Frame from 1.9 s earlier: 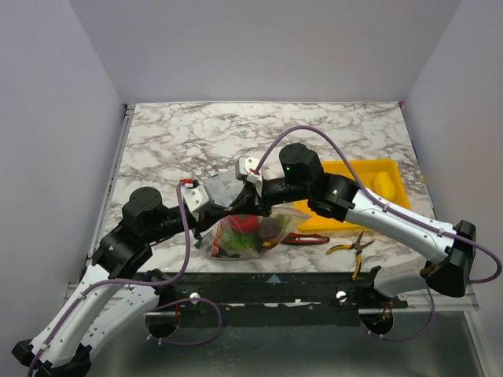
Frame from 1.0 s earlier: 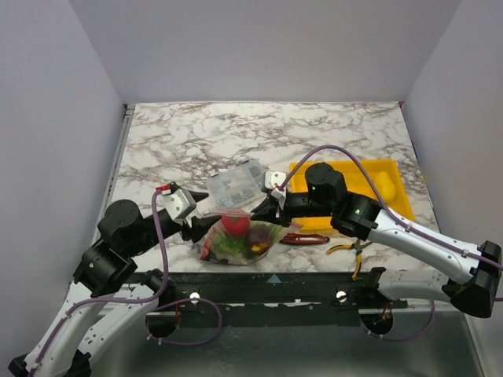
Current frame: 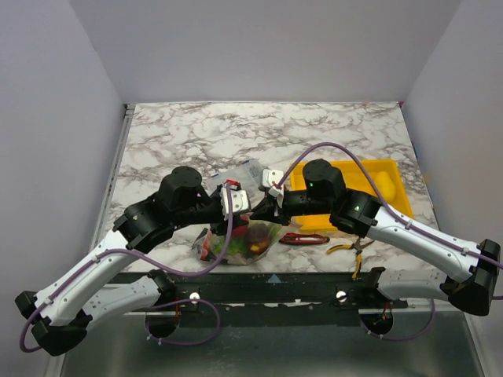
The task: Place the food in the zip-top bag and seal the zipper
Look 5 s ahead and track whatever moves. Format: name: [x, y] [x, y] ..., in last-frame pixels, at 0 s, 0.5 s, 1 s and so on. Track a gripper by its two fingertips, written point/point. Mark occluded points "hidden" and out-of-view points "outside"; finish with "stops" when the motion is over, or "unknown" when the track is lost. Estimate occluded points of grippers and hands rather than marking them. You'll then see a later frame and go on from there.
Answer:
clear zip-top bag of vegetables: [238, 239] [237, 239] [237, 240] [229, 241] [228, 241] stops
robot's left gripper: [247, 206]/[249, 222] [246, 213]/[246, 213] [229, 219]/[230, 220] [226, 222]/[227, 223] [223, 223]/[223, 224] [221, 224]/[222, 225] [220, 225]/[221, 225] [218, 219]/[222, 230] [255, 198]/[261, 226] [272, 210]/[274, 225] [277, 218]/[277, 220]
robot's right gripper: [250, 213]/[250, 213] [251, 212]/[251, 212] [279, 215]/[280, 215] [274, 225]/[281, 205] [269, 236]/[275, 218] [266, 224]/[268, 217] [264, 228]/[266, 216] [264, 224]/[264, 224] stops

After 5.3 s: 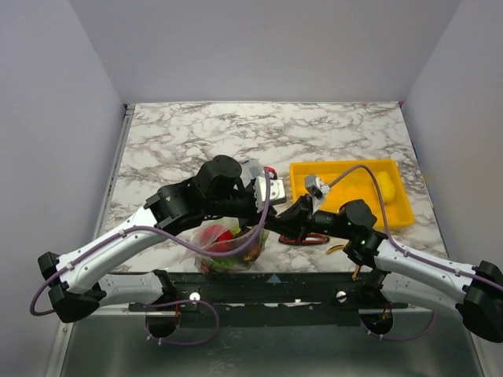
clear zip-top bag of vegetables: [228, 243] [228, 245] [228, 245] [229, 246] [229, 240] [237, 236] [242, 232] [245, 228] [245, 228] [244, 234] [243, 238]
robot's left gripper: [276, 215]/[276, 216] [264, 216]/[264, 217] [255, 220]/[256, 221] [260, 217]/[260, 219] [260, 208]/[261, 210] [245, 214]/[245, 215] [225, 228]/[226, 230] [208, 220]/[220, 242] [215, 219]/[222, 231] [221, 221]/[222, 221] [228, 221]/[228, 222]
robot's right gripper: [264, 222]/[264, 222] [267, 216]/[267, 216] [260, 222]/[261, 205] [262, 219]/[262, 208] [257, 206]/[257, 206] [270, 195]/[270, 195] [276, 196]/[276, 196] [284, 194]/[284, 194] [284, 195]/[284, 195] [267, 206]/[278, 183] [239, 225]/[236, 201]

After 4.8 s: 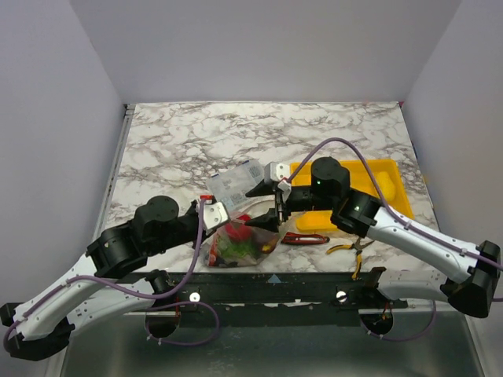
clear zip-top bag of vegetables: [243, 238] [244, 238] [246, 239] [241, 239] [235, 238] [230, 238] [225, 238] [220, 239] [213, 240] [210, 240] [208, 238]
robot's left gripper: [227, 221]/[227, 222] [229, 220]/[230, 221] [230, 220]/[230, 221] [221, 215]/[222, 216] [215, 213]/[215, 213] [208, 214]/[209, 215] [202, 215]/[202, 216] [195, 215]/[195, 215] [186, 212]/[187, 213] [181, 212]/[181, 213] [180, 213]/[180, 214]
robot's right gripper: [245, 221]/[245, 196] [230, 224]/[228, 205] [227, 218]/[227, 216] [223, 212]/[223, 212] [230, 210]/[230, 210] [236, 211]/[236, 211] [242, 213]/[242, 213] [250, 216]/[250, 216] [257, 216]/[257, 215] [262, 217]/[263, 216] [263, 218]/[263, 218]

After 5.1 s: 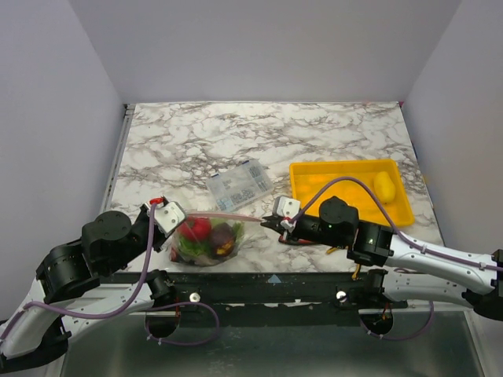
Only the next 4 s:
clear zip-top bag of vegetables: [208, 238] [200, 242] [180, 209] [160, 177] [143, 149] [168, 132] [208, 144] [223, 149] [223, 149]
robot's left gripper: [180, 213]/[180, 214] [179, 216]/[180, 216] [172, 196]/[173, 197] [137, 152]/[138, 153] [124, 111]/[125, 112] [166, 95]/[167, 96] [206, 114]/[230, 123] [211, 100]/[242, 109] [154, 102]/[192, 115]
robot's right gripper: [262, 219]/[262, 218] [253, 236]/[262, 203] [274, 194]/[298, 173] [275, 194]/[300, 176] [278, 198]/[303, 181] [285, 197]/[309, 182] [284, 196]/[308, 182] [313, 170]/[343, 165] [354, 139]/[391, 141]

